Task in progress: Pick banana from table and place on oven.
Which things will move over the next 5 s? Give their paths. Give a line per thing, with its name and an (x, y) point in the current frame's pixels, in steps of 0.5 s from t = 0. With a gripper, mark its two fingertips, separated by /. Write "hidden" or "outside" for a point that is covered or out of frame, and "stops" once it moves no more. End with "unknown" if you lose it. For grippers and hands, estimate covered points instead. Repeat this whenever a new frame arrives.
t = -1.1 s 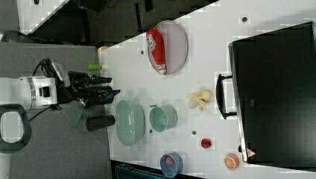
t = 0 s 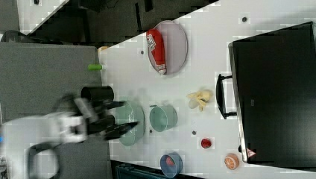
yellow peeled toy banana: (200, 99) (200, 99) (200, 99) (201, 100) (202, 100) (185, 96) (154, 89) (165, 90) (231, 109) (281, 120) (268, 104)
black two-finger robot gripper: (125, 103)/(139, 123) (160, 99)/(172, 117) (183, 97)/(193, 112) (189, 98)/(197, 110) (196, 100)/(201, 107) (180, 97)/(185, 103) (147, 89)/(152, 96) (156, 91)/(162, 99) (222, 108)/(227, 118) (270, 117)/(275, 129) (250, 98)/(263, 116)

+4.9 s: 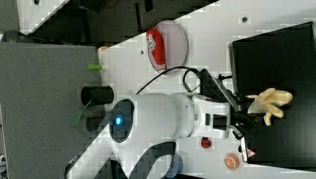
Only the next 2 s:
black two-finger robot gripper: (255, 100)/(264, 116) (215, 99)/(231, 119) (156, 105)/(171, 124) (97, 110)/(111, 129) (66, 113)/(80, 132)

